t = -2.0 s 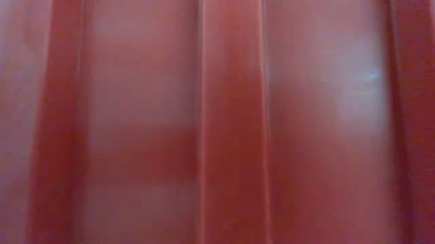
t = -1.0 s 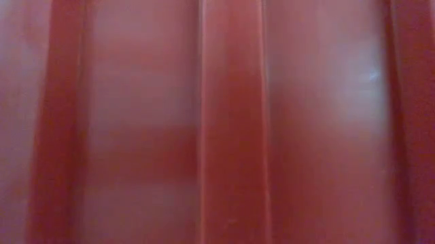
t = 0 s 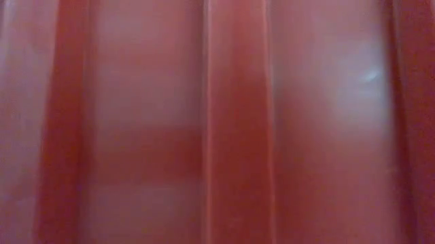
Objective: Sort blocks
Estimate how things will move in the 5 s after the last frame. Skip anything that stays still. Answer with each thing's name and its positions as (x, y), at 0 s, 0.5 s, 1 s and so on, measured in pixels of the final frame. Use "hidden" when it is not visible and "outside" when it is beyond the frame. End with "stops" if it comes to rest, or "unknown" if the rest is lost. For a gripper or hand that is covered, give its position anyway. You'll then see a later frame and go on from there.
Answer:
red ribbed plastic bin: (223, 122) (223, 122) (235, 122) (267, 122) (277, 122) (283, 122) stops

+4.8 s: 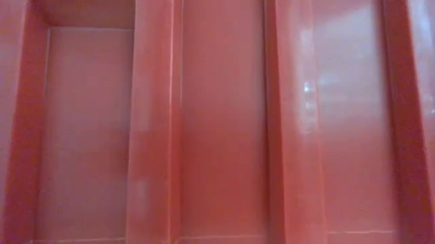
red ribbed plastic bin: (283, 122) (283, 122) (283, 122) (283, 122) (283, 122) (283, 122) (251, 122) (282, 122) (284, 122) (242, 122) (209, 122)

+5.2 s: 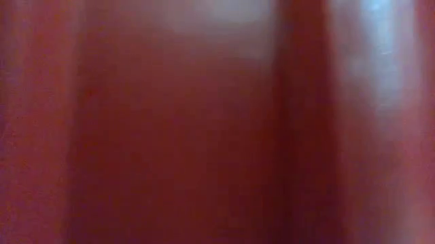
red ribbed plastic bin: (204, 122) (197, 122) (197, 122) (197, 122) (198, 122) (204, 122) (210, 120) (213, 116) stops

